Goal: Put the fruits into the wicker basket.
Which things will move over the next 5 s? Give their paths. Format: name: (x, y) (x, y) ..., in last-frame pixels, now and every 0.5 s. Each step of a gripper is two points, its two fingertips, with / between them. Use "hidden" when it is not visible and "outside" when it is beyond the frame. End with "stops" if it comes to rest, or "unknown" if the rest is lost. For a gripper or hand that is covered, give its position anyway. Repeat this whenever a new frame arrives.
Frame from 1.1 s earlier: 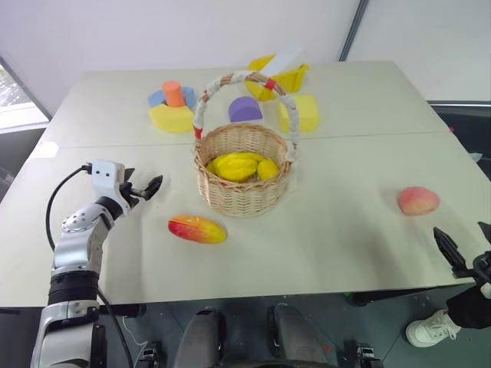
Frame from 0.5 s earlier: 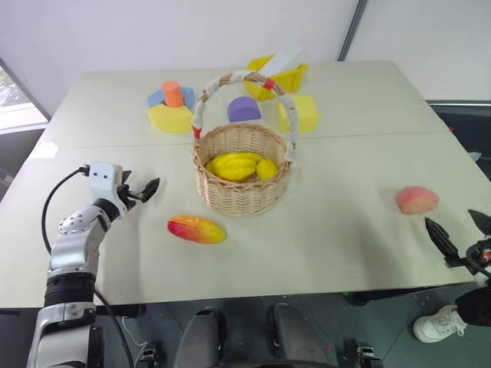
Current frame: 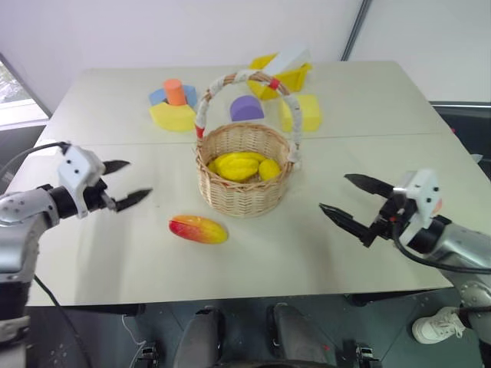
red and yellow mango: (197, 229) (197, 229) (197, 230) (202, 212) (229, 142) (254, 171) (253, 176) (255, 178) (254, 179) (259, 178) (259, 178)
pink peach: (418, 201) (418, 201) (418, 201) (418, 201) (418, 201) (418, 201) (418, 200) (419, 195) (330, 168) (247, 155) (233, 173)
left gripper: (130, 163)/(153, 189) (181, 196)/(182, 232) (204, 214)/(197, 247) (204, 201)/(204, 222) (215, 120)/(234, 148) (251, 130)/(268, 171) (301, 173)/(313, 219) (296, 177)/(308, 219) (217, 164)/(235, 195) (197, 161)/(217, 190) (204, 160)/(224, 188)
right gripper: (319, 204)/(344, 176) (300, 211)/(322, 183) (290, 214)/(311, 185) (290, 209)/(312, 180) (306, 199)/(329, 170) (338, 196)/(366, 170) (402, 198)/(437, 186) (403, 199)/(430, 192) (317, 184)/(341, 164) (245, 171)/(268, 145) (267, 178)/(289, 146)

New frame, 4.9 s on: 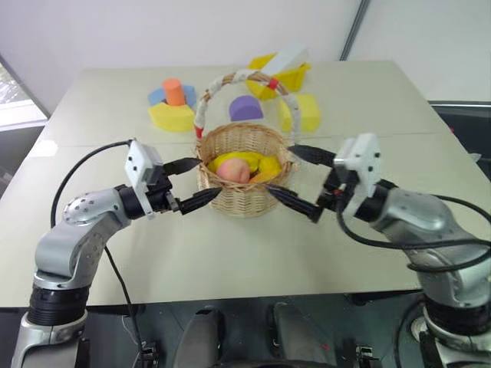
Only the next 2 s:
red and yellow mango: (259, 179) (260, 178) (305, 170) (365, 159) (413, 150)
pink peach: (233, 173) (233, 173) (289, 162) (359, 150) (415, 140)
wicker basket: (243, 159) (243, 159) (294, 150) (358, 139) (409, 130)
yellow bananas: (235, 166) (235, 166) (284, 156) (345, 144) (394, 133)
yellow lemon: (268, 169) (268, 169) (316, 163) (377, 155) (425, 149)
left gripper: (203, 160)/(222, 188) (210, 159)/(230, 186) (208, 158)/(229, 185) (206, 158)/(226, 184) (191, 163)/(213, 185)
right gripper: (265, 186)/(287, 148) (274, 146)/(296, 136) (332, 140)/(346, 137) (397, 135)/(412, 135) (437, 148)/(471, 139)

